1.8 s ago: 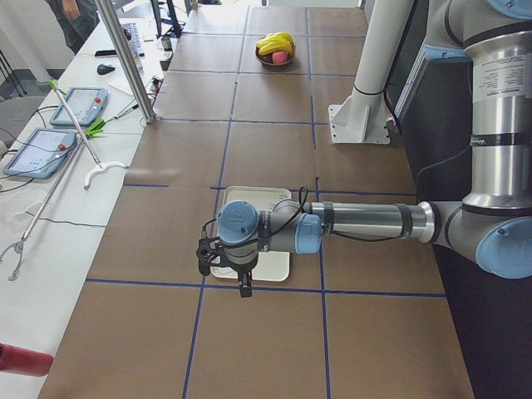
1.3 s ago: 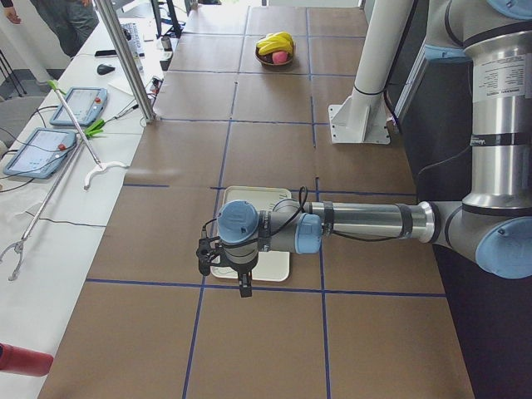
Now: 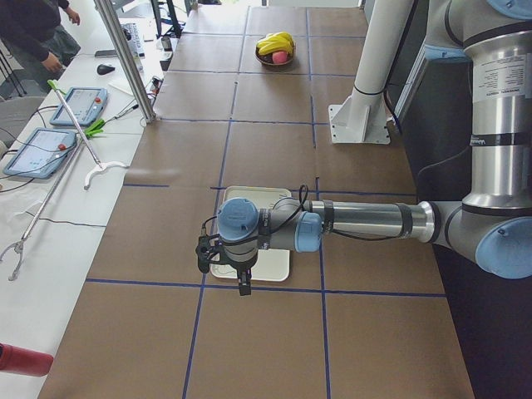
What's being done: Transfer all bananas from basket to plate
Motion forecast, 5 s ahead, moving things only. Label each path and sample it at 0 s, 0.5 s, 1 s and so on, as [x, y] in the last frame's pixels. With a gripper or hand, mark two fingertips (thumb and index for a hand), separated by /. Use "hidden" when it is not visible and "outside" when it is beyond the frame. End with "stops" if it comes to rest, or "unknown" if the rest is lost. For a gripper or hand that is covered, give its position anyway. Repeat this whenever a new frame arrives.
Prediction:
hand on the left: [60, 65]/[57, 72] [36, 106]/[32, 112] [19, 134]/[14, 140] outside outside [80, 47]/[83, 52] [87, 47]/[91, 53] [96, 45]/[100, 54] [99, 45]/[105, 53] [102, 49]/[108, 55] [102, 52]/[108, 56]
hand on the right: [72, 21]/[78, 25] outside outside outside outside [15, 16]/[21, 18] [19, 15]/[20, 18] [26, 14]/[22, 17] [42, 15]/[39, 16] [85, 36]/[89, 35] [108, 47]/[115, 45]
robot's right gripper: outside outside outside [260, 3]/outside [267, 16]/[267, 9] [276, 33]/[276, 24] [279, 44]/[278, 35] [281, 48]/[280, 38] [282, 50]/[281, 41] [281, 47]/[280, 43] [277, 37]/[277, 33]

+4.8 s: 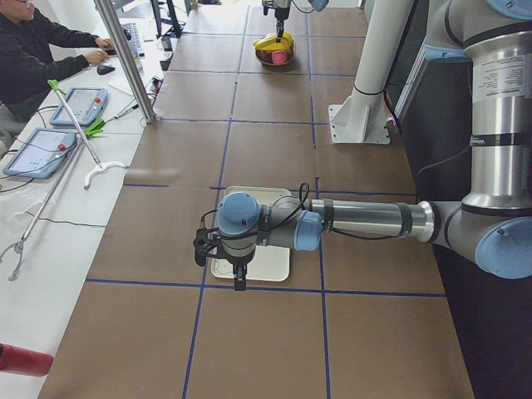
yellow banana: [273, 43] [269, 47] [266, 52] [265, 57] [273, 66] [279, 73] [280, 72] [281, 71] [281, 69] [281, 68] [273, 75]
robot's left gripper: [241, 283]/[241, 253] [239, 280]/[239, 250] [225, 248]/[224, 219] [217, 186]/[213, 160] [228, 126]/[220, 103] [248, 87]/[238, 66] [261, 82]/[253, 62] [273, 81]/[264, 61] [275, 76]/[269, 61] [274, 71]/[271, 64] [267, 77]/[264, 70]
robot's right gripper: [279, 42]/[278, 38] [276, 34]/[276, 32] [267, 43]/[267, 42] [270, 55]/[271, 55] [282, 69]/[282, 69] [286, 71]/[286, 72] [287, 70]/[287, 72] [287, 70]/[287, 71] [287, 70]/[287, 71] [288, 66]/[288, 69] [289, 61]/[289, 65]

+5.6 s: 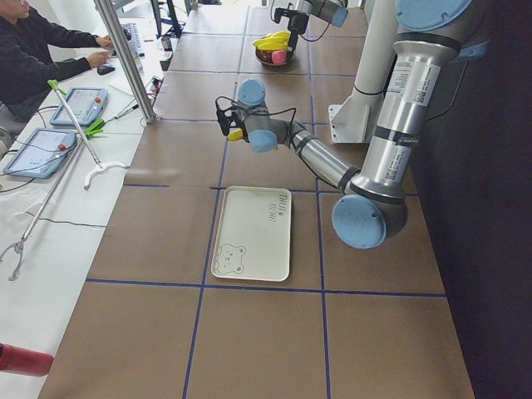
yellow banana: [252, 136] [252, 172] [252, 209] [253, 246] [252, 251] [251, 253] stops
robot's left gripper: [246, 136]/[243, 129] [249, 202]/[247, 194] [246, 237]/[244, 230] [245, 250]/[244, 243] [243, 253]/[241, 240] [240, 236]/[238, 213] [241, 209]/[237, 186] [241, 203]/[237, 180] [242, 196]/[238, 173] stops
robot's right gripper: [287, 57]/[287, 62] [280, 59]/[281, 61] [272, 56]/[274, 57] [270, 54]/[272, 55] [266, 48]/[268, 49] [262, 37]/[263, 35] [275, 26]/[274, 22] [286, 22]/[284, 16] [287, 24]/[286, 21] [283, 27]/[284, 24] [282, 29]/[282, 26]

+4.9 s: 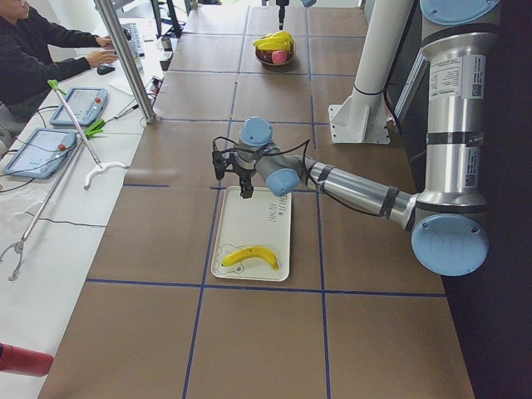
yellow banana: [275, 39] [275, 39] [275, 39] [274, 35] [271, 29] [269, 23] [267, 14] [261, 18] [252, 33] [244, 49] [260, 64]
yellow banana: [270, 42] [270, 42] [270, 42] [267, 43] [264, 44] [260, 45] [256, 45] stops
robot's left gripper: [243, 195]/[239, 172] [242, 193]/[238, 170] [242, 193]/[237, 170] [241, 193]/[237, 170] [241, 192]/[236, 170] [241, 192]/[236, 169] [240, 192]/[236, 169] [240, 190]/[235, 168] [238, 171]/[232, 149] [233, 133]/[226, 110] [250, 99]/[242, 77]
robot's right gripper: [282, 29]/[282, 25] [283, 33]/[283, 29] [283, 34]/[283, 30] [283, 35]/[283, 32] [283, 35]/[283, 33] [278, 23]/[278, 22] [274, 8]/[274, 8] [269, 2]/[269, 2] [249, 14]/[250, 15] [253, 44]/[253, 46] [271, 68]/[271, 69]

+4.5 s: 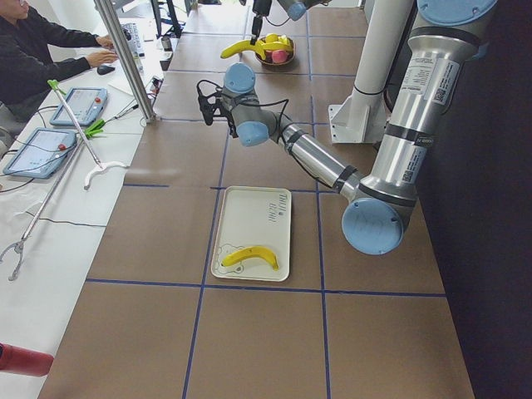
yellow banana: [244, 48] [259, 63] [274, 78] [273, 80] [268, 85] [264, 89] [260, 109] [258, 153] [255, 197] [253, 229] [252, 233]
robot's left gripper: [233, 134]/[226, 111] [250, 100]/[241, 78] [258, 90]/[249, 70] [266, 90]/[257, 70] [266, 86]/[261, 75] [261, 85]/[258, 77] [250, 112]/[247, 104] [250, 184]/[248, 176] [249, 224]/[247, 217] [247, 234]/[244, 224] [243, 225]/[238, 205]
robot's right gripper: [252, 44]/[253, 45] [271, 67]/[271, 69] [281, 76]/[280, 78] [282, 77]/[281, 78] [282, 76]/[282, 78] [284, 72]/[283, 76] [285, 65]/[283, 69] [276, 58]/[276, 60] [272, 56]/[272, 58] [270, 55]/[271, 57] [262, 46]/[265, 47]

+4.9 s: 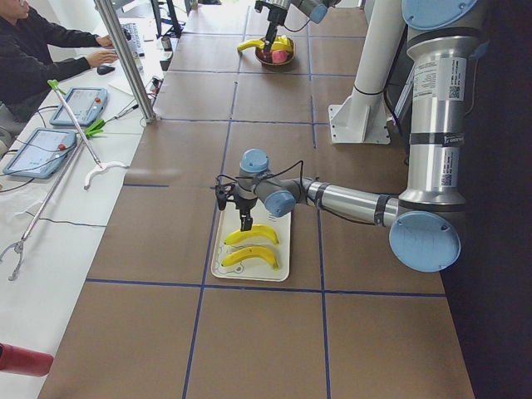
robot's left gripper: [244, 229]/[239, 209] [241, 201]/[235, 181] [239, 188]/[233, 168] [240, 185]/[232, 164] [240, 182]/[233, 162] [241, 182]/[233, 162] [241, 182]/[233, 162] [241, 182]/[233, 162] [241, 183]/[234, 163] [241, 182]/[234, 162] [241, 179]/[234, 159]
robot's right gripper: [265, 49]/[267, 51] [261, 31]/[262, 28] [259, 26]/[263, 20] [253, 34]/[258, 25] [256, 39]/[258, 29] [260, 46]/[261, 36] [260, 47]/[261, 36] [260, 47]/[261, 37] [259, 43]/[259, 39] [252, 22]/[253, 18] [252, 17]/[252, 13]

